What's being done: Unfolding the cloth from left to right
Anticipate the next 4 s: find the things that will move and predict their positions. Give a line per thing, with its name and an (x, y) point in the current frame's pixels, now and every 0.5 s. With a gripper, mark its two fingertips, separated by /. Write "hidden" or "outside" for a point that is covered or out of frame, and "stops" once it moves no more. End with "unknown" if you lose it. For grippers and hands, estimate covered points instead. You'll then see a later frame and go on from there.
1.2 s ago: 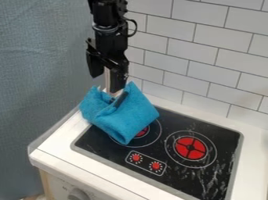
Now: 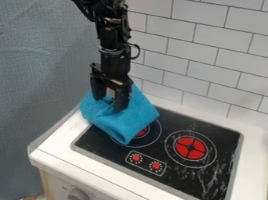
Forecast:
blue cloth: (120, 113) (120, 113) (120, 113) (121, 112) (125, 114) (135, 119) (141, 123) stops
black robot gripper: (98, 99)/(118, 112) (100, 103)/(116, 115) (104, 108)/(112, 115) (110, 109)/(114, 113) (125, 111)/(130, 114) (155, 121)/(159, 125) (179, 142)/(188, 148) (175, 137)/(190, 149) (173, 134)/(191, 149)

